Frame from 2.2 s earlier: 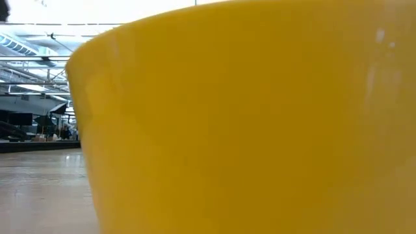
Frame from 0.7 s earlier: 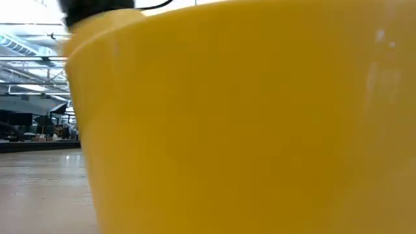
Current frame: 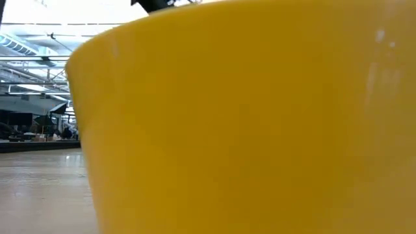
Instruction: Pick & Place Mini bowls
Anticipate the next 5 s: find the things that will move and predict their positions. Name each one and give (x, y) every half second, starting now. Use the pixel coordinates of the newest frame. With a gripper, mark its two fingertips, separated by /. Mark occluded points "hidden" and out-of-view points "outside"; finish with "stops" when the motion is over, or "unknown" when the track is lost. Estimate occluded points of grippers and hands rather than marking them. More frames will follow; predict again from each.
yellow mini bowl: (266, 124) (266, 124) (266, 124) (266, 124) (266, 124) (271, 121) (265, 124) (250, 138) (233, 16) (220, 33) (211, 64)
left gripper: (194, 45)/(187, 55) (199, 69)/(191, 75) (197, 61)/(188, 68) (193, 40)/(183, 50) (190, 19)/(178, 31) outside outside outside outside outside outside
right gripper: outside outside outside outside outside outside outside (341, 131)/(352, 139) outside (218, 15)/(220, 18) (206, 53)/(208, 55)

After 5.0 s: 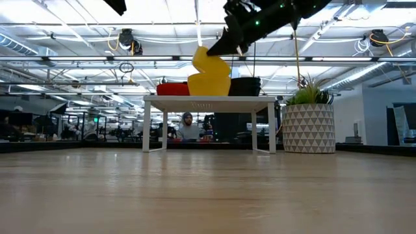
left gripper: outside outside outside outside outside outside (113, 39)/(113, 51) (111, 61)/(110, 73) (112, 71)/(108, 81) stops
right gripper: (206, 53)/(208, 55) (207, 57)/(209, 60) (235, 40)/(236, 44) (263, 22)/(263, 28) (287, 11)/(286, 19) (296, 30)/(294, 39) (303, 45)/(300, 54) (302, 43)/(300, 53) (300, 63)/(301, 72) (300, 66)/(301, 74) (300, 69)/(301, 77)

